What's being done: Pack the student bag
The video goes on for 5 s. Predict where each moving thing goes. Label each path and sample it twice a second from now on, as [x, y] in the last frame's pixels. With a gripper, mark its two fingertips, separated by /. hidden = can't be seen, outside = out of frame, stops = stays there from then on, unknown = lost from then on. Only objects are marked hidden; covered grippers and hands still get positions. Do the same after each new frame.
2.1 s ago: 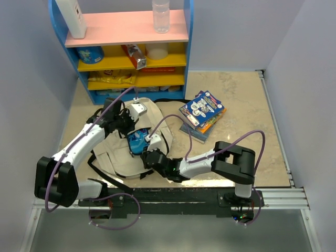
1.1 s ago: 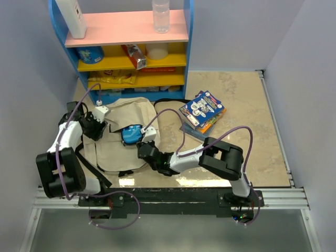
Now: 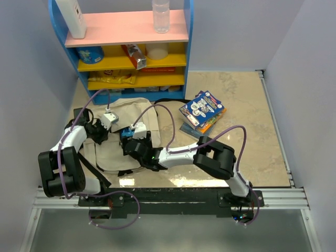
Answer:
blue pencil case: [128, 130] [127, 130] [127, 130] [127, 130] [129, 132] [133, 136] [134, 138] [133, 137] [135, 135] stops
robot's left gripper: [108, 138]/[108, 138] [108, 138]/[108, 138] [112, 140]/[112, 140] [116, 140]/[116, 140] [117, 140]/[117, 140] [123, 150]/[124, 150] [125, 132]/[126, 135] [102, 108]/[104, 109] [114, 111]/[116, 112] [130, 105]/[131, 106] [135, 104]/[136, 106]
robot's right gripper: [125, 143]/[140, 140] [125, 143]/[135, 140] [143, 141]/[146, 140] [141, 133]/[141, 133] [138, 135]/[138, 135] [143, 141]/[152, 139] [150, 139]/[159, 138] [123, 166]/[129, 162] [135, 156]/[139, 156] [149, 152]/[157, 151] [148, 148]/[154, 149]

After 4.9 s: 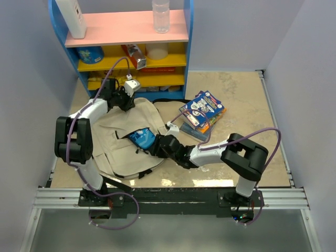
beige backpack: [128, 138] [124, 140] [122, 143] [120, 143] [119, 142] [119, 142] [117, 146] stops
blue pencil case: [139, 134] [132, 132] [127, 136] [127, 137] [126, 137] [125, 138] [121, 143] [121, 144] stops
robot's left gripper: [133, 104]/[135, 105] [132, 113]/[133, 115] [134, 122]/[135, 124] [122, 106]/[126, 109] [115, 107]/[118, 110] [118, 112]/[121, 114] [119, 117]/[122, 119] [120, 117]/[122, 119] [120, 117]/[122, 119] [119, 117]/[122, 120] [116, 119]/[119, 121]
robot's right gripper: [149, 149]/[156, 150] [147, 141]/[152, 141] [146, 132]/[150, 132] [133, 154]/[143, 151] [145, 151]/[145, 151] [143, 146]/[143, 146] [134, 138]/[134, 138] [129, 152]/[141, 149] [113, 169]/[124, 162] [125, 161]/[137, 158] [126, 153]/[136, 155]

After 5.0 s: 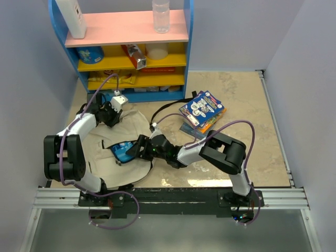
beige backpack: [117, 148] [113, 149] [114, 150] [125, 143] [127, 141] stops
blue pencil case: [120, 145] [113, 147] [119, 148] [148, 146] [182, 140] [186, 146] stops
robot's left gripper: [116, 119]/[119, 122] [114, 121]/[117, 123] [116, 121]/[119, 123] [115, 122]/[118, 123] [114, 120]/[117, 122] [102, 114]/[114, 121] [87, 128]/[98, 132] [91, 133]/[100, 139] [91, 141]/[101, 147] [92, 140]/[102, 146] [100, 142]/[101, 142]
robot's right gripper: [126, 153]/[135, 155] [115, 154]/[124, 157] [130, 153]/[132, 154] [160, 154]/[163, 155] [188, 151]/[192, 152] [176, 142]/[191, 143] [114, 144]/[124, 138] [112, 138]/[118, 134] [111, 139]/[115, 135] [114, 139]/[116, 138] [119, 139]/[119, 139]

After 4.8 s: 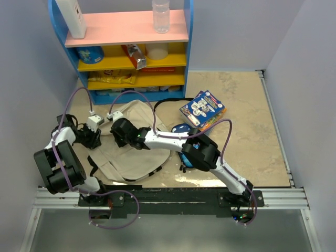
robot's left gripper: [97, 141]/[101, 144] [101, 141]/[101, 141] [105, 129]/[108, 132] [114, 137]/[117, 143] [121, 139]/[122, 142] [122, 140]/[122, 140] [118, 139]/[118, 139] [117, 142]/[117, 142] [112, 134]/[114, 140] [134, 124]/[136, 132] [138, 127]/[141, 133]
robot's right gripper: [117, 140]/[117, 139] [120, 137]/[120, 137] [124, 135]/[124, 135] [125, 131]/[125, 131] [127, 129]/[127, 129] [129, 127]/[129, 127] [138, 118]/[138, 118] [150, 111]/[150, 111] [156, 112]/[168, 112] [157, 123]/[164, 122] [160, 132]/[163, 132]

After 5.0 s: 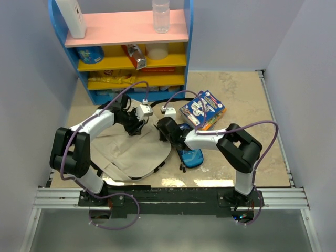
beige backpack: [130, 142] [128, 141] [129, 141] [122, 147] [123, 145] [124, 142] [126, 141] [126, 138] [126, 138] stops
robot's left gripper: [138, 127]/[141, 133] [138, 131]/[138, 131] [139, 130]/[139, 130] [129, 134]/[129, 135] [131, 132]/[131, 132] [132, 124]/[132, 124] [132, 125]/[132, 125] [134, 125]/[134, 125] [130, 116]/[130, 116] [127, 112]/[127, 112] [127, 112]/[127, 112]
robot's right gripper: [160, 133]/[163, 132] [166, 142]/[166, 142] [151, 164]/[151, 164] [161, 141]/[164, 140] [156, 148]/[162, 146] [159, 149]/[159, 149] [163, 145]/[163, 145] [165, 141]/[170, 140] [150, 146]/[158, 144] [142, 157]/[151, 154] [134, 152]/[141, 151]

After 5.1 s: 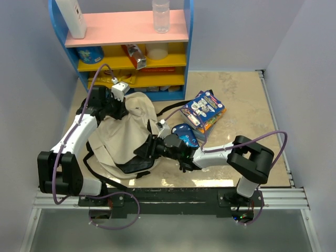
robot's left gripper: [127, 112]/[127, 112] [122, 111]/[131, 122] [121, 121]/[129, 138] [121, 129]/[127, 141] [121, 130]/[121, 130] [122, 129]/[122, 130] [122, 133]/[122, 133] [123, 133]/[123, 133] stops
robot's right gripper: [134, 151]/[140, 151] [135, 142]/[135, 142] [123, 128]/[123, 128] [122, 127]/[122, 127] [132, 127]/[144, 127] [184, 116]/[199, 122] [198, 111]/[209, 121] [213, 108]/[222, 119] [212, 104]/[220, 113] [214, 97]/[221, 106] [212, 100]/[219, 109]

